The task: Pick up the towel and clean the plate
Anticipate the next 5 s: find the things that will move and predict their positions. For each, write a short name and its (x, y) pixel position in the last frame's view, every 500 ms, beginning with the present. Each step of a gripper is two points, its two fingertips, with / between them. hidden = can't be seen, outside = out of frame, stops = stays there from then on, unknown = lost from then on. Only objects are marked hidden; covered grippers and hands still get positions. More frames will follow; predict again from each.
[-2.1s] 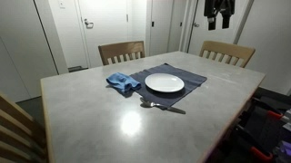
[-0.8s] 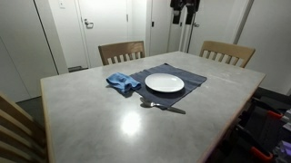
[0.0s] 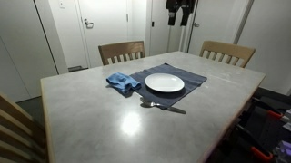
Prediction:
gripper: (183, 25)/(172, 25) (175, 23)/(164, 22) (153, 31)/(141, 32) (143, 45)/(130, 47) (140, 48)/(127, 50) (132, 66)/(118, 70) (132, 80)/(118, 85) (133, 80)/(119, 85) (133, 81)/(119, 86) (132, 84)/(120, 88) (130, 84)/(126, 86)

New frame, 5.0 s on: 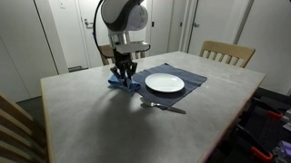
blue towel: (124, 83) (121, 76) (129, 63) (139, 56) (143, 59) (146, 72) (155, 77) (165, 81) (167, 80) (158, 80) (167, 81)
gripper: (130, 84)/(126, 86) (124, 76)/(123, 77) (136, 58)/(135, 58) (144, 53)/(143, 53) (151, 55)/(151, 55) (153, 70)/(152, 70) (166, 81)/(165, 81) (176, 83)/(175, 83) (174, 80)/(173, 81) (164, 81)/(163, 81) (172, 79)/(171, 79)

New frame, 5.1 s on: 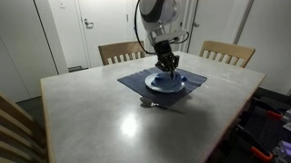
blue towel: (169, 81) (167, 77) (157, 80) (173, 79) (170, 79) (158, 80) (163, 85) (169, 84) (159, 81) (147, 79) (139, 80)
gripper: (175, 78)/(174, 79) (173, 76)/(171, 76) (163, 78)/(162, 78) (179, 75)/(178, 75) (175, 77)/(174, 78) (162, 79)/(161, 79) (170, 85)/(169, 85) (179, 84)/(178, 84) (165, 82)/(164, 82) (150, 78)/(148, 78) (131, 75)/(129, 75)

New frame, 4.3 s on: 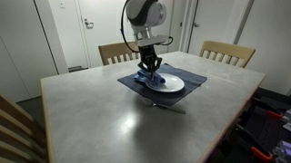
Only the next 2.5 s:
blue towel: (149, 78) (141, 79) (133, 80) (126, 81) stops
gripper: (155, 79)/(154, 79) (136, 76)/(134, 76) (128, 77)/(127, 77) (133, 77)/(126, 79) (133, 62)/(118, 64) (133, 57)/(116, 58)

